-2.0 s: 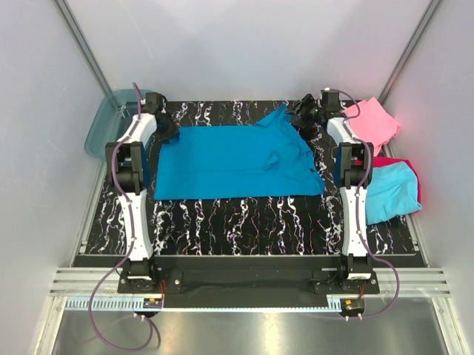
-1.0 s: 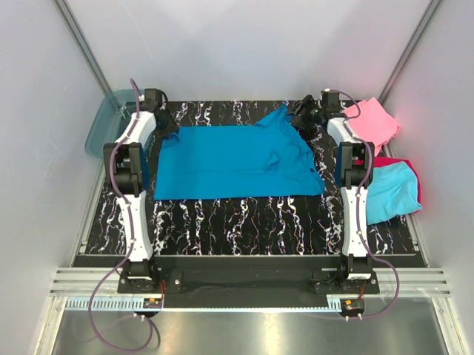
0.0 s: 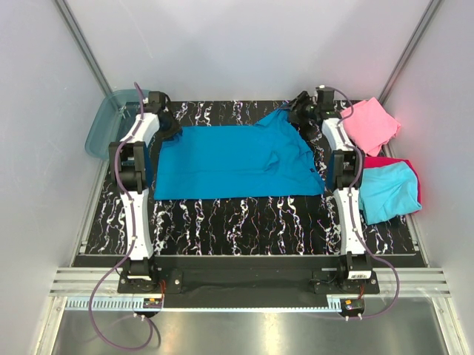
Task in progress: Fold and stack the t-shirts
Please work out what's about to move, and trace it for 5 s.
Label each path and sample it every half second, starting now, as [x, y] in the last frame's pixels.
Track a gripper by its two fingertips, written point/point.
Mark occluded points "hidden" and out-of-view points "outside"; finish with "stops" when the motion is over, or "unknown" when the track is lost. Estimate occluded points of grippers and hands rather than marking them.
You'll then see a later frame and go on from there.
blue t-shirt: [239, 160] [239, 160] [240, 159] [245, 155] [247, 154] [247, 152] [252, 145] [253, 147] [252, 151] [252, 159] [253, 160]
robot's left gripper: [173, 139]/[180, 134] [177, 138]/[177, 138] [176, 138]/[176, 138] [175, 133]/[175, 133] [175, 132]/[175, 132] [175, 125]/[175, 125] [175, 120]/[175, 120] [174, 125]/[174, 125] [170, 134]/[170, 134] [167, 143]/[167, 143] [165, 149]/[165, 149]
robot's right gripper: [280, 110]/[286, 120] [271, 120]/[274, 123] [278, 121]/[278, 121] [293, 116]/[293, 116] [296, 117]/[296, 117] [298, 117]/[298, 117] [303, 99]/[303, 99] [307, 108]/[307, 108] [313, 119]/[313, 119] [315, 140]/[315, 140] [319, 141]/[319, 141]

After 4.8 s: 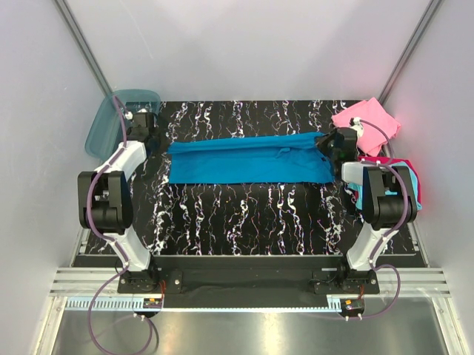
robot's left gripper: [165, 149]/[165, 149] [155, 155]/[165, 149] [157, 154]/[166, 146] [185, 148]/[195, 142] [187, 155]/[197, 150] [181, 154]/[191, 149] [178, 151]/[187, 146] [182, 156]/[182, 156] [171, 163]/[182, 158] [171, 166]/[181, 161] [177, 163]/[187, 159]
robot's right gripper: [318, 139]/[318, 139] [322, 138]/[332, 151] [327, 131]/[337, 145] [325, 165]/[335, 183] [322, 170]/[332, 189] [320, 150]/[328, 169] [323, 157]/[324, 160] [323, 154]/[323, 154] [325, 150]/[325, 150] [328, 156]/[328, 156] [329, 152]/[329, 152]

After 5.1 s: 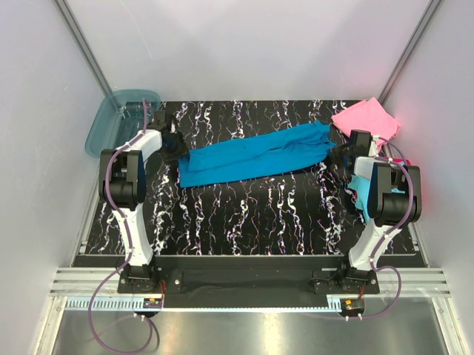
blue t-shirt: [256, 155] [257, 155] [267, 165] [277, 177] [280, 184] [282, 189] stops
robot's left gripper: [178, 163]/[189, 158] [186, 162]/[186, 162] [202, 187]/[202, 187] [252, 227]/[252, 227] [282, 243]/[282, 243] [267, 242]/[275, 243] [251, 237]/[260, 239] [233, 239]/[243, 240] [256, 237]/[265, 239] [251, 238]/[260, 240] [260, 228]/[268, 229]
robot's right gripper: [329, 152]/[329, 152] [330, 153]/[330, 153] [318, 131]/[318, 131] [300, 130]/[300, 130] [285, 125]/[285, 125] [284, 128]/[289, 133] [308, 106]/[317, 113] [314, 165]/[324, 174] [316, 193]/[326, 202] [310, 209]/[319, 219] [305, 217]/[314, 227]

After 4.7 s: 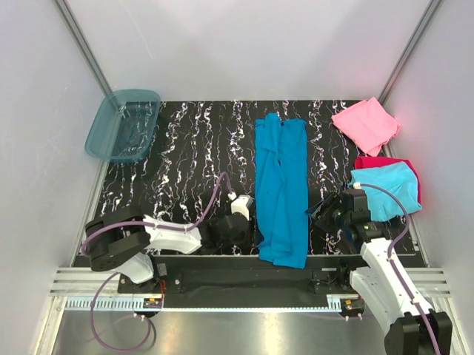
blue t-shirt: [282, 189] [282, 189] [282, 189] [282, 189] [282, 189] [282, 189] [282, 189] [282, 189] [280, 189] [275, 186] [262, 168]
robot's left gripper: [254, 236]/[263, 237] [260, 228]/[268, 229] [256, 231]/[263, 232] [251, 226]/[258, 226] [248, 157]/[256, 155] [234, 151]/[241, 148] [246, 144]/[252, 140] [257, 143]/[263, 139] [262, 144]/[262, 144] [247, 137]/[247, 137] [232, 115]/[234, 113]
robot's right gripper: [306, 212]/[315, 222] [305, 221]/[315, 230] [304, 226]/[313, 236] [306, 219]/[316, 230] [306, 173]/[317, 184] [324, 142]/[332, 154] [309, 130]/[317, 141] [299, 129]/[306, 139] [297, 139]/[297, 139] [289, 133]/[289, 133] [282, 113]/[282, 113]

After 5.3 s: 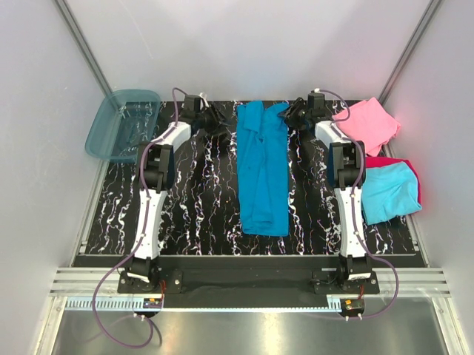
robot's left gripper: [227, 129]/[232, 124] [222, 134]/[227, 130] [239, 191]/[246, 188] [235, 219]/[241, 218] [233, 222]/[240, 221] [253, 229]/[258, 229] [244, 233]/[250, 232] [247, 231]/[253, 231] [250, 232]/[252, 232] [246, 223]/[246, 223] [242, 226]/[242, 226]
robot's right gripper: [278, 116]/[284, 122] [287, 106]/[295, 114] [293, 173]/[303, 181] [295, 203]/[304, 210] [285, 210]/[294, 217] [278, 214]/[286, 220] [283, 220]/[291, 225] [285, 224]/[293, 230] [290, 231]/[290, 231] [290, 229]/[290, 229] [285, 214]/[285, 214]

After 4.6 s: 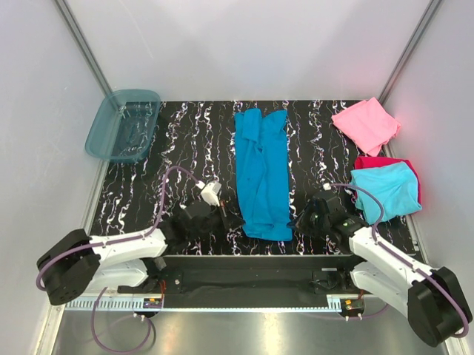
blue t-shirt: [263, 175] [262, 172] [261, 162] [263, 157] [263, 154] [264, 151] [263, 146] stops
robot's left gripper: [244, 221]/[244, 221] [243, 222]/[243, 222] [239, 197]/[239, 197] [240, 185]/[240, 185] [240, 166]/[243, 165] [242, 167]/[248, 166] [242, 167]/[247, 166] [239, 169]/[244, 168] stops
robot's right gripper: [289, 226]/[289, 226] [284, 212]/[284, 212] [279, 195]/[279, 195] [282, 177]/[282, 177] [281, 162]/[281, 162] [282, 160]/[282, 160] [278, 150]/[284, 156] [284, 152]/[291, 158] [286, 160]/[291, 165] [287, 161]/[290, 163] [288, 160]/[288, 160]

